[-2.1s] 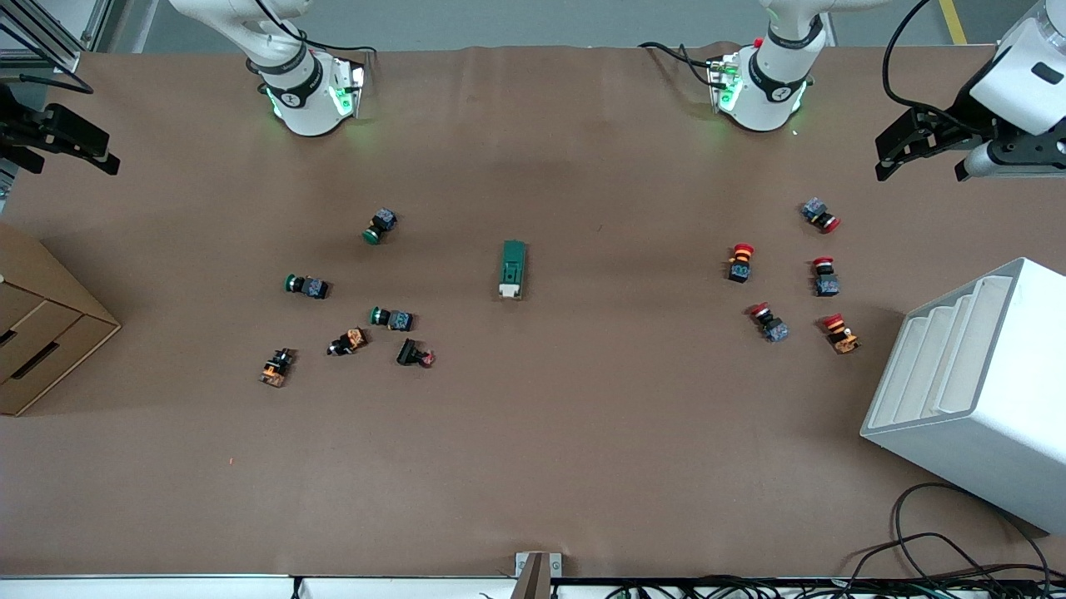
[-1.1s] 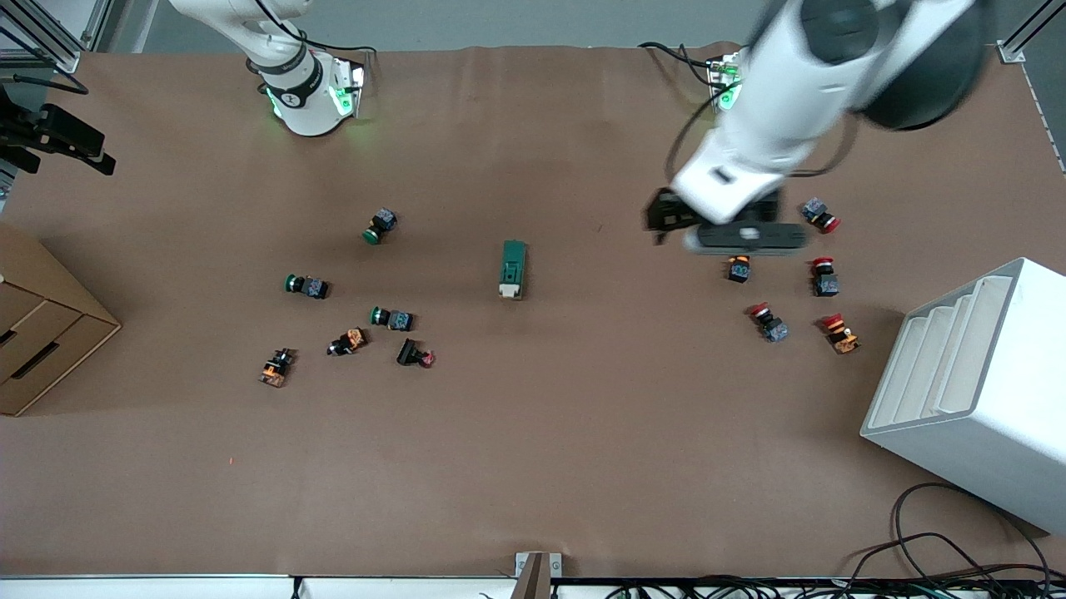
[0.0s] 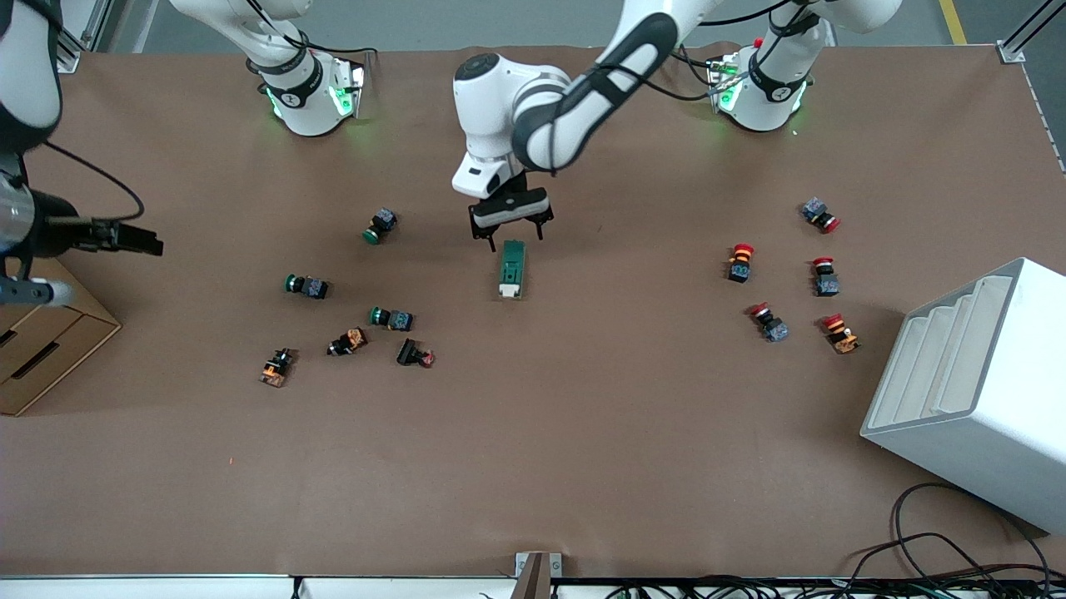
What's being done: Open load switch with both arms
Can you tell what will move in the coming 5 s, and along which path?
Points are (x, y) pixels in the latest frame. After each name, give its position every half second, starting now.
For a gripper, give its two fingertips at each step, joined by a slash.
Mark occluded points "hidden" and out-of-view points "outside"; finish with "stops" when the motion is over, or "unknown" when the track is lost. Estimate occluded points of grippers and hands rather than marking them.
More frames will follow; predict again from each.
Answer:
robot's right gripper: (99, 245)/(159, 248) (143, 252)/(198, 272) (310, 254)/(343, 297) (449, 246)/(465, 291) (488, 251)/(498, 295) (492, 267)/(500, 309) (494, 263)/(502, 305) (499, 250)/(507, 292) (500, 223)/(510, 266) (502, 209)/(513, 251) (503, 206)/(514, 248)

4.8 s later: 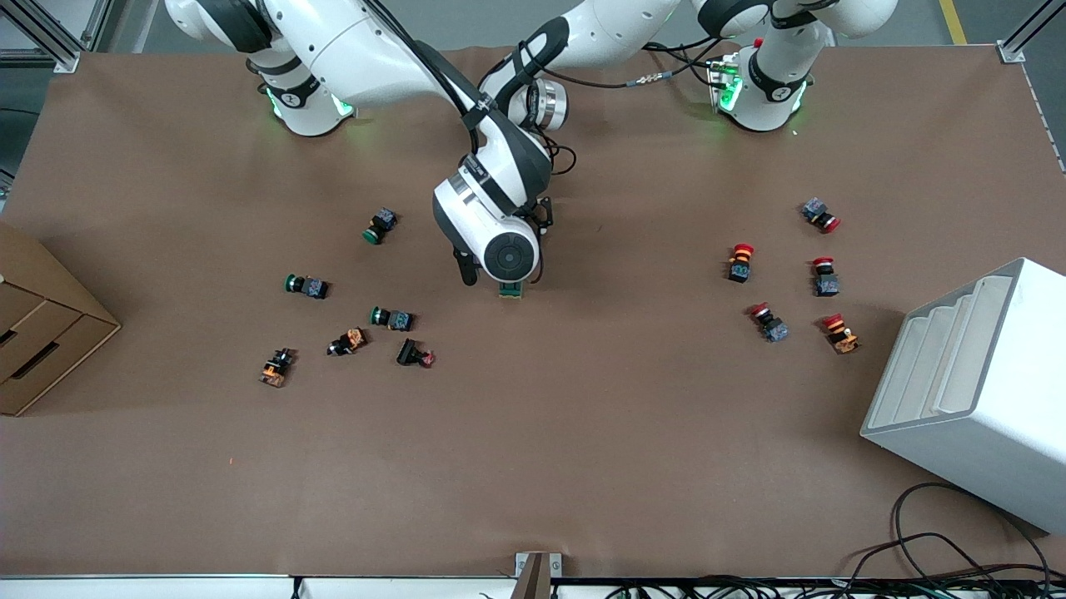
robot's left gripper: (498, 246)/(538, 247) (498, 246)/(538, 247) (498, 246)/(537, 247) (495, 247)/(535, 247) (486, 248)/(526, 244) (487, 271)/(532, 255) (579, 325)/(626, 296) (706, 354)/(758, 322) (834, 321)/(897, 299) (893, 233)/(959, 231) (869, 164)/(938, 167)
robot's right gripper: (503, 207)/(514, 248) (503, 205)/(515, 246) (503, 208)/(515, 249) (441, 266)/(469, 305) (245, 317)/(297, 334) (98, 293)/(158, 295) (58, 266)/(126, 269) (81, 249)/(148, 248) (52, 210)/(122, 209) (50, 173)/(121, 172) (42, 183)/(115, 182)

